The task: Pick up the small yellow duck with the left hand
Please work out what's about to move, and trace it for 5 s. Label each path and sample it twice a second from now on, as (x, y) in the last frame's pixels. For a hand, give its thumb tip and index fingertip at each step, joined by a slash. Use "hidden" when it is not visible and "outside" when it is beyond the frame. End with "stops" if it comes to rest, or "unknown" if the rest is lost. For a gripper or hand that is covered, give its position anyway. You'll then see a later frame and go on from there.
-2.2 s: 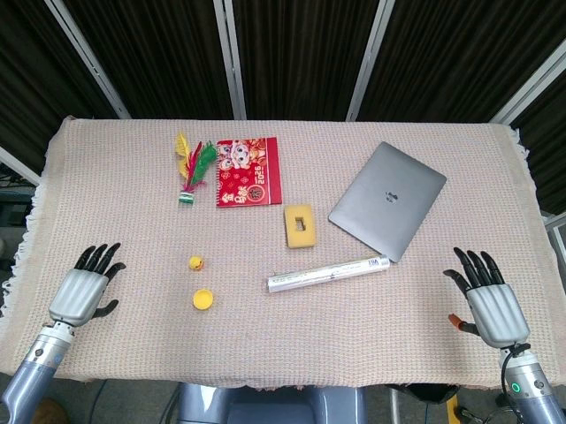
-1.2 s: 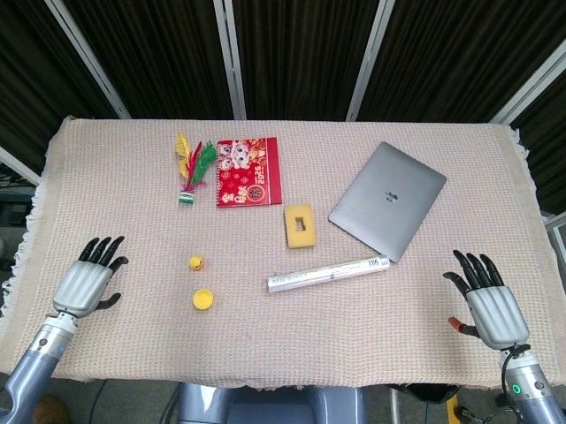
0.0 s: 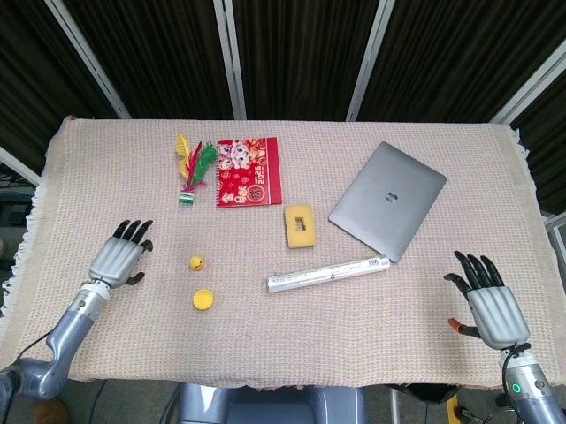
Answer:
small yellow duck: (195, 263) (195, 263) (195, 263) (196, 263) (199, 264) (200, 266) (201, 266) (201, 267) (197, 265) (200, 269) (203, 277)
left robot hand: (143, 275)/(150, 249) (164, 268)/(171, 247) (174, 273)/(181, 254) (176, 273)/(182, 256) (188, 276)/(195, 257) (190, 276)/(198, 258) (196, 276)/(204, 258) (199, 276)/(207, 260) (196, 274)/(203, 258) (199, 279)/(206, 263) (202, 286)/(210, 269)

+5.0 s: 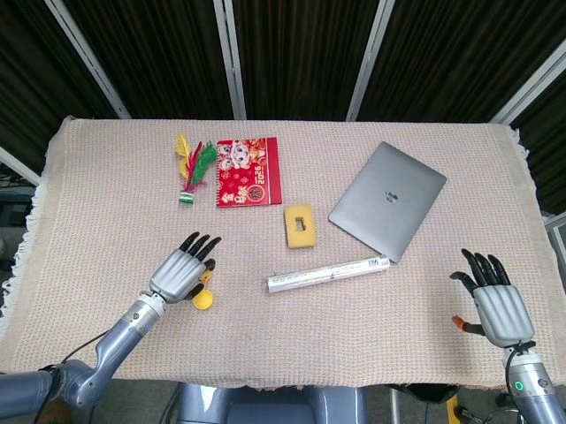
small yellow duck: (203, 276) (200, 291) (199, 296) (200, 298) (205, 299) (207, 300) (204, 300) stops
left robot hand: (203, 285)/(210, 269) (199, 299)/(208, 283) (197, 305)/(206, 288) (199, 306)/(208, 288) (203, 306)/(212, 289) (206, 309)/(214, 292) (203, 308)/(211, 291) (201, 309)/(211, 289) (197, 309)/(213, 279) (173, 306)/(193, 263) (123, 309)/(138, 258)

